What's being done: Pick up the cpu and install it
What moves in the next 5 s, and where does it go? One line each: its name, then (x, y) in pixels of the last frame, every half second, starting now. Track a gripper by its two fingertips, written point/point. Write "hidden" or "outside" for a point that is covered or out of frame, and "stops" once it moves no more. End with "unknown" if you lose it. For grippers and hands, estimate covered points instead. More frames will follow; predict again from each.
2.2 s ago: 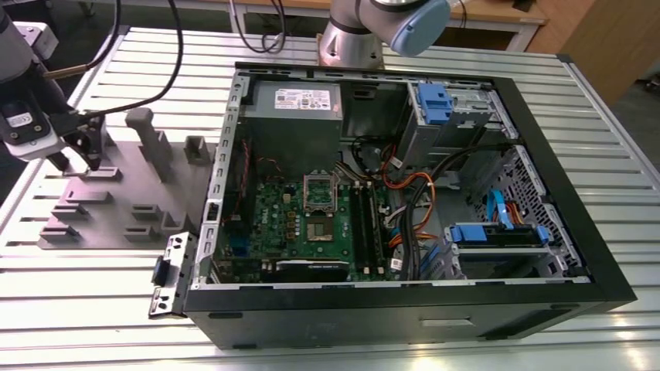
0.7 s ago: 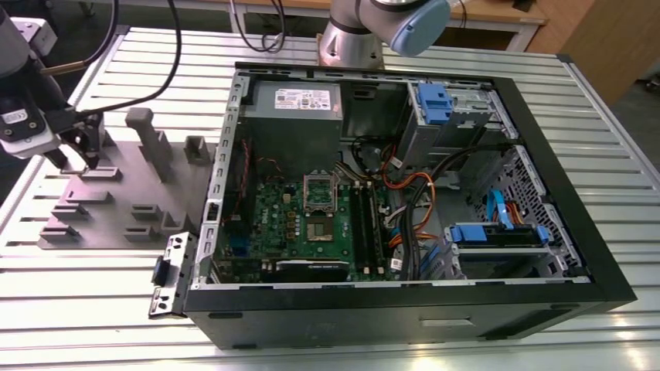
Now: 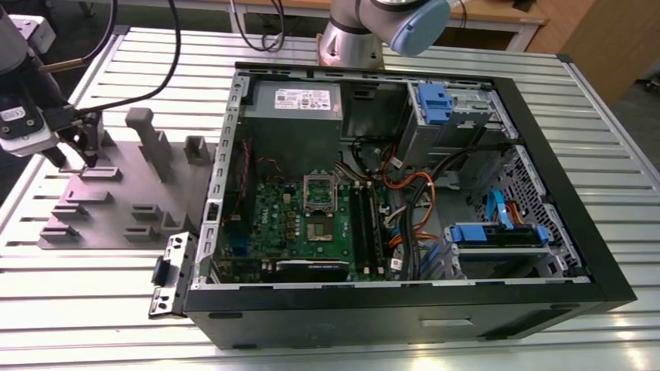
silver square CPU chip: (74, 163) (73, 162) (72, 161) (71, 161) (70, 160) (69, 159) (67, 158) (66, 156) (65, 155) stops
gripper: (98, 170)/(70, 170) (97, 169)/(69, 169) (96, 168)/(68, 169) (95, 168)/(67, 168) (94, 167)/(66, 167) (94, 166)/(65, 166) (92, 165)/(64, 165) (91, 164)/(63, 164) (90, 162)/(61, 162) stops

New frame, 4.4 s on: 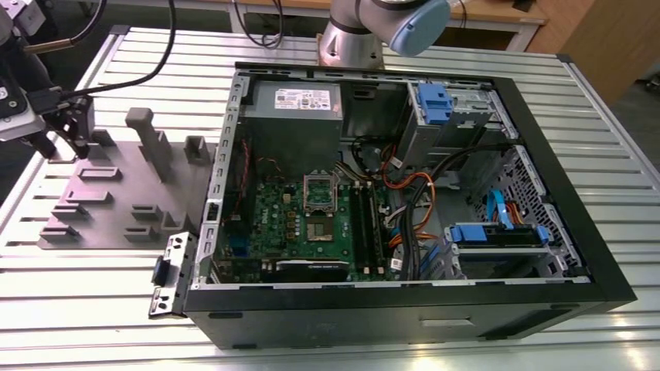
silver square CPU chip: (63, 154) (62, 153) (61, 152) (60, 150) (59, 149) (58, 149) (58, 148) (57, 148) (55, 146) stops
gripper: (89, 161)/(60, 161) (87, 160)/(58, 160) (86, 159)/(57, 159) (85, 158)/(55, 158) (84, 157)/(54, 157) (84, 157)/(54, 157) (83, 157)/(54, 157) (83, 156)/(53, 156) (81, 154)/(51, 154) (79, 152)/(49, 152) (78, 150)/(47, 150)

